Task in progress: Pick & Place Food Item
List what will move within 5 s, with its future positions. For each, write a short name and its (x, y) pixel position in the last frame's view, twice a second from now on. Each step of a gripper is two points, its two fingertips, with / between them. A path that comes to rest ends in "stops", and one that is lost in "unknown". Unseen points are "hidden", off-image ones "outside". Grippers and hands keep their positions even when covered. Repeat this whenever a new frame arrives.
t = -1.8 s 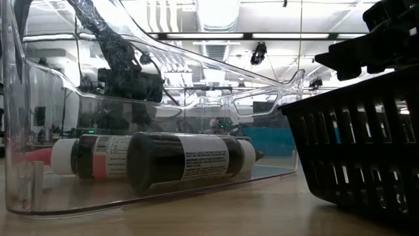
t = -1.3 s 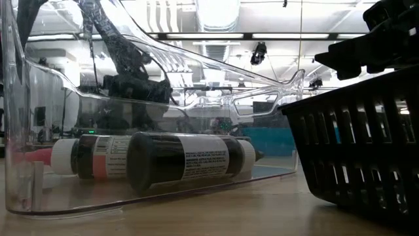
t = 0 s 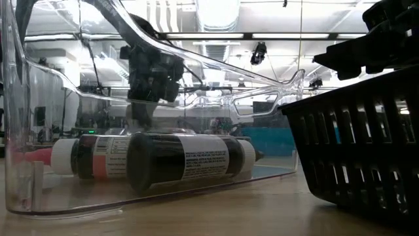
red food packet: (151, 142) (156, 135) (169, 126) hidden hidden hidden hidden hidden hidden hidden hidden
robot's left gripper: (146, 131)/(146, 131) (151, 121)/(151, 121) (168, 102)/(168, 102) (183, 86)/(183, 86) (186, 88)/(186, 88) (184, 104)/(184, 102) (189, 48)/(189, 38) (166, 48)/(166, 32) (163, 50)/(162, 35) (161, 42)/(159, 26) (161, 42)/(159, 26)
robot's right gripper: (325, 52)/(314, 59) (325, 52)/(314, 59) (325, 52)/(314, 59) (325, 52)/(314, 59) (326, 63)/(315, 70) (322, 60)/(312, 69) (286, 60)/(282, 65) (222, 72)/(229, 84) (182, 68)/(194, 91) (199, 103)/(214, 121) (207, 114)/(223, 130)

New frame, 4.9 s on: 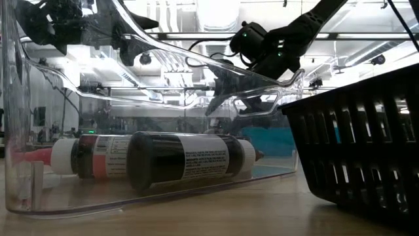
robot's left gripper: (161, 42)/(159, 26) (161, 41)/(159, 24) (160, 35)/(156, 17) (160, 33)/(155, 15) (159, 28)/(154, 10) (159, 28)/(154, 10) (159, 29)/(154, 11) (158, 63)/(158, 47) (144, 95)/(150, 84) (137, 128)/(145, 123) (133, 145)/(139, 144)
robot's right gripper: (206, 113)/(223, 130) (195, 121)/(212, 137) (200, 129)/(218, 140) (198, 131)/(216, 144) (189, 132)/(206, 145) (190, 137)/(206, 151) (176, 121)/(186, 138) (184, 115)/(191, 131) (181, 69)/(184, 83) (203, 17)/(200, 33) (228, 21)/(221, 37)

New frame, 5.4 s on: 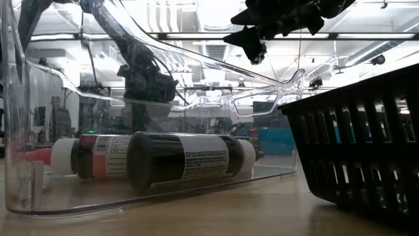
red food packet: hidden hidden hidden hidden hidden hidden hidden hidden hidden (208, 127) (222, 111)
robot's left gripper: (133, 151)/(139, 143) (140, 142)/(145, 125) (136, 151)/(142, 142) (135, 156)/(142, 140) (149, 159)/(157, 141) (157, 160)/(164, 147) (165, 158)/(165, 157) (163, 157)/(163, 157) (169, 142)/(169, 142) (181, 126)/(181, 126) (192, 115)/(192, 115)
robot's right gripper: (232, 22)/(225, 38) (232, 21)/(225, 37) (232, 21)/(225, 37) (231, 19)/(224, 35) (231, 23)/(225, 38) (230, 24)/(225, 38) (230, 24)/(224, 38) (230, 24)/(225, 38) (230, 23)/(225, 38) (228, 14)/(223, 28) (270, 4)/(262, 16)

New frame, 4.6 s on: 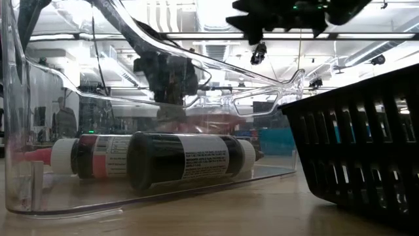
red food packet: (208, 127) (226, 107) (246, 92) (270, 95) (278, 100) (276, 107) (274, 115) (272, 123) (271, 127) stops
robot's left gripper: (183, 123)/(183, 123) (196, 111)/(196, 111) (227, 88)/(227, 88) (257, 92)/(257, 92) (270, 100)/(270, 100) (274, 99)/(274, 99) (269, 116)/(269, 116) (261, 124)/(261, 124) (261, 120)/(261, 120) (261, 122)/(261, 122) (260, 125)/(262, 122)
robot's right gripper: (231, 7)/(226, 20) (278, 8)/(271, 19) (302, 22)/(295, 33) (315, 29)/(307, 39) (326, 30)/(317, 39) (327, 28)/(317, 37) (327, 25)/(318, 34) (329, 12)/(320, 22) (322, 21)/(314, 31) stops

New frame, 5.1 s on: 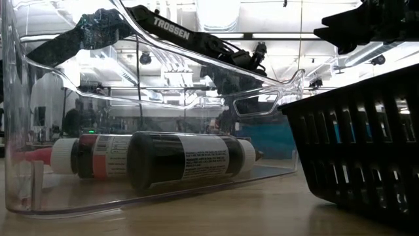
robot's left gripper: (259, 126)/(262, 121) (257, 124)/(263, 115) (263, 85)/(267, 77) (235, 26)/(238, 16) (167, 23)/(168, 13) (145, 28)/(143, 18) (112, 21)/(94, 4) (52, 7)/outside outside outside outside
robot's right gripper: (320, 23)/(313, 33) (320, 24)/(313, 33) (318, 28)/(311, 37) (317, 28)/(310, 38) (317, 22)/(309, 32) (311, 21)/(301, 34) (309, 24)/(299, 36) (308, 13)/(298, 27) (305, 5)/(296, 20) (308, 9)/(298, 21) (312, 14)/(300, 25)

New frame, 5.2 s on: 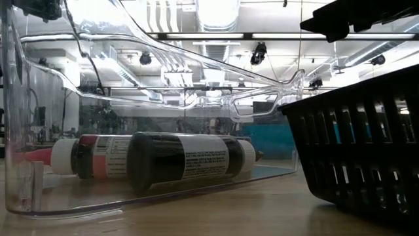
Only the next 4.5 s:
clear plastic bin: (143, 121) (143, 121) (143, 121) (144, 120) (156, 119) (154, 120) (146, 121) stops
black-tipped squeeze bottle: (190, 159) (190, 159) (190, 159) (178, 162) (167, 165) (160, 164) (133, 163) (128, 163) stops
red-tipped squeeze bottle: (105, 156) (105, 156) (105, 156) (90, 157) (78, 158) (75, 158) (65, 157) stops
dark bottle with red and white label: (208, 153) (208, 153) (208, 153) (216, 153) (228, 153) (226, 153) (217, 153) stops
robot's right gripper: (312, 17)/(301, 26) (318, 16)/(304, 24) (330, 10)/(315, 19) (331, 9)/(315, 18) (328, 11)/(314, 19) stops

